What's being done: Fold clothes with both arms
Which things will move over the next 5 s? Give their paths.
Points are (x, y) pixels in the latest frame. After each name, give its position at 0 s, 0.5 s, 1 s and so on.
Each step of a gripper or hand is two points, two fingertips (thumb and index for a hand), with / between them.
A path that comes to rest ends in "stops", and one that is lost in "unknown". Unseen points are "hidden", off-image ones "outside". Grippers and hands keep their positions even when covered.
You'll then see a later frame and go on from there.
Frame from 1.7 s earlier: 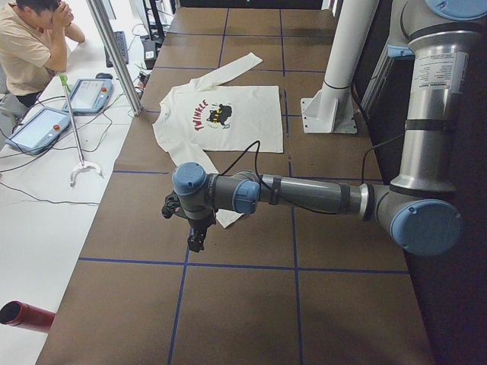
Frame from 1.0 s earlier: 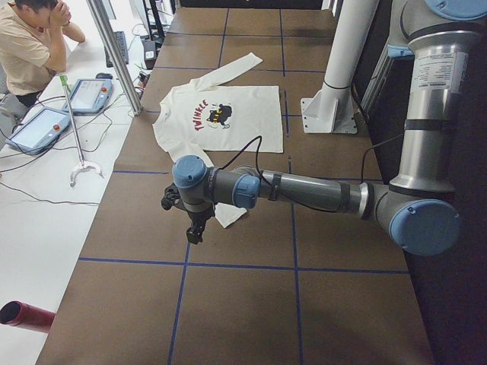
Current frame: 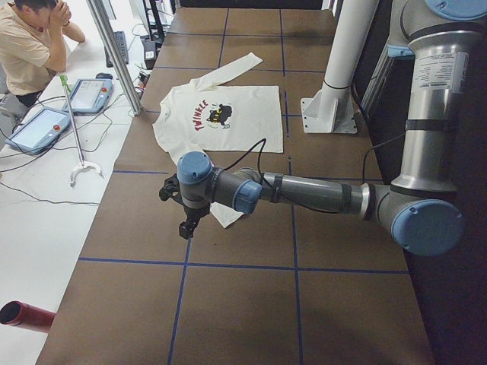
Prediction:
robot's right gripper: (237, 3)/outside (239, 13)/(238, 9) (247, 33)/(248, 29) (251, 50)/(253, 46) (252, 53)/(253, 50) (252, 54)/(253, 51) (251, 54)/(252, 51) (251, 55)/(251, 52) (249, 57)/(249, 54) (249, 55)/(249, 55) (248, 52)/(248, 52)

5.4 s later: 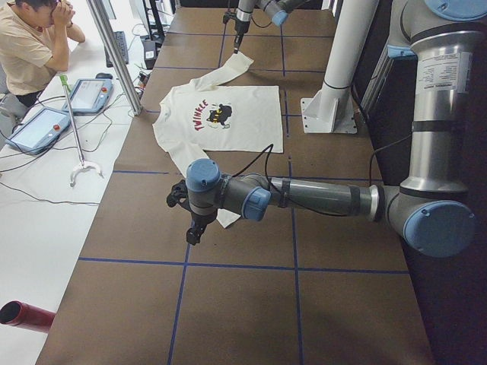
hand on the left: (57, 6)/(63, 1) (54, 5)/(60, 1) (53, 5)/(60, 1) (53, 5)/(60, 1) (53, 5)/(60, 1) (52, 4)/(59, 1) (48, 4)/(54, 0) stops
robot's left gripper: (198, 241)/(213, 219) (200, 242)/(214, 220) (200, 241)/(215, 220) (201, 239)/(216, 217) (200, 238)/(215, 216) (176, 210)/(194, 192) (171, 181)/(192, 166) (203, 190)/(221, 177) (225, 202)/(242, 192) (229, 216)/(246, 207) (233, 217)/(250, 208)
robot's right gripper: (238, 53)/(238, 53) (218, 48)/(218, 48) (199, 65)/(199, 65) (194, 100)/(194, 100) (189, 108)/(192, 104) (179, 87)/(190, 78) (180, 55)/(188, 47) (194, 30)/(196, 23) (213, 20)/(212, 13) (216, 19)/(215, 12) (216, 19)/(215, 12)

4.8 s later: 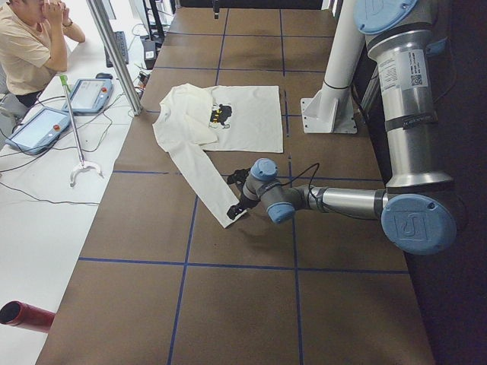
cream long-sleeve printed shirt: (215, 129) (215, 129) (215, 129) (215, 129) (215, 127) (215, 124) (215, 121) (217, 118) stops
hand on the left: (45, 5)/(51, 1) (47, 5)/(53, 1) (47, 5)/(53, 1) (46, 5)/(52, 1) (46, 5)/(52, 1) (46, 5)/(52, 1) (46, 5)/(52, 2) (51, 7)/(56, 2) (49, 8)/(54, 2) (43, 8)/(47, 3) (37, 9)/(39, 3)
robot's left gripper: (232, 218)/(249, 208) (235, 217)/(251, 208) (236, 217)/(250, 209) (241, 214)/(244, 212) (236, 199)/(236, 198) (200, 164)/(201, 164) (182, 111)/(182, 111) (194, 73)/(194, 73) (208, 77)/(209, 77) (212, 72)/(215, 68) (202, 73)/(211, 63)

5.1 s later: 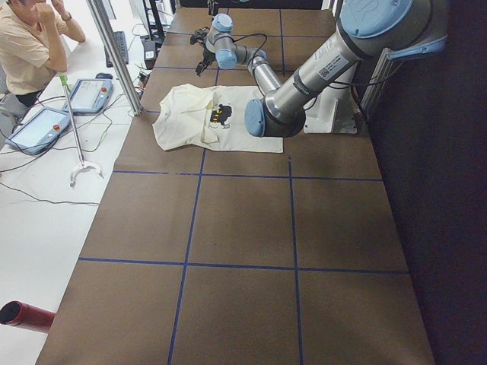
hand on the left: (36, 9)/(38, 3) (34, 9)/(36, 2) (32, 9)/(35, 1) (28, 8)/(29, 0) (25, 7)/(26, 0) (35, 7)/(37, 0) (38, 8)/(39, 0) (35, 8)/(35, 0) (30, 9)/(28, 1) stops
hand on the right: (51, 4)/(52, 0) (48, 5)/(48, 0) (46, 5)/(44, 0) (44, 5)/(42, 0) (43, 5)/(41, 0) (46, 5)/(46, 0) (49, 6)/(47, 0) (47, 5)/(46, 0) stops
robot's left gripper: (198, 76)/(208, 66) (173, 101)/(188, 94) (156, 126)/(175, 120) (154, 133)/(173, 127) stops
robot's right gripper: (213, 23)/(210, 16) (208, 44)/(205, 36) (209, 67)/(207, 57) (211, 88)/(207, 76) (210, 101)/(206, 90) (212, 103)/(208, 95) (213, 103)/(210, 96) (205, 94)/(205, 94) (195, 87)/(195, 87) (190, 84)/(190, 84) (188, 85)/(187, 80)

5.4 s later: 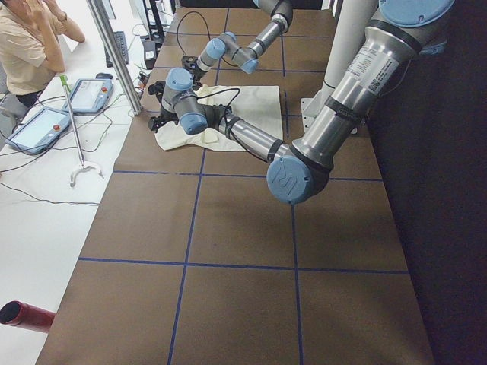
hand on the left: (27, 10)/(25, 2) (26, 9)/(25, 2) (26, 9)/(24, 2) (27, 9)/(25, 2) (27, 9)/(26, 2) (30, 8)/(31, 1) (34, 7)/(36, 0) (33, 7)/(35, 0) stops
robot's left gripper: (156, 132)/(175, 125) (156, 130)/(175, 123) (156, 129)/(175, 122) (158, 130)/(177, 123) (158, 130)/(177, 122) (171, 128)/(187, 117) (218, 128)/(227, 112) (256, 135)/(259, 119) (272, 148)/(273, 136) (276, 152)/(276, 141) (277, 153)/(277, 143)
robot's right gripper: (190, 90)/(188, 78) (199, 95)/(195, 83) (205, 94)/(201, 87) (203, 89)/(199, 82) (201, 81)/(197, 73) (208, 75)/(205, 65) (231, 69)/(233, 63) (257, 70)/(262, 67) (262, 72)/(268, 68) stops

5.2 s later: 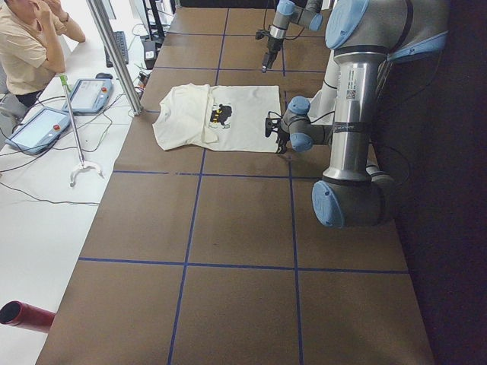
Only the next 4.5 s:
hand on the left: (35, 9)/(32, 2) (37, 9)/(38, 2) (40, 9)/(44, 2) (42, 9)/(49, 2) stops
hand on the right: (44, 5)/(43, 0) (47, 6)/(48, 0) (50, 6)/(53, 1) (53, 7)/(58, 1) stops
robot's right gripper: (263, 73)/(268, 69) (264, 73)/(269, 69) (265, 74)/(270, 70) (273, 79)/(278, 75) (279, 84)/(283, 81) (278, 87)/(281, 83) (276, 88)/(279, 85) (275, 89)/(277, 87) (274, 91)/(276, 89) (273, 88)/(274, 88)

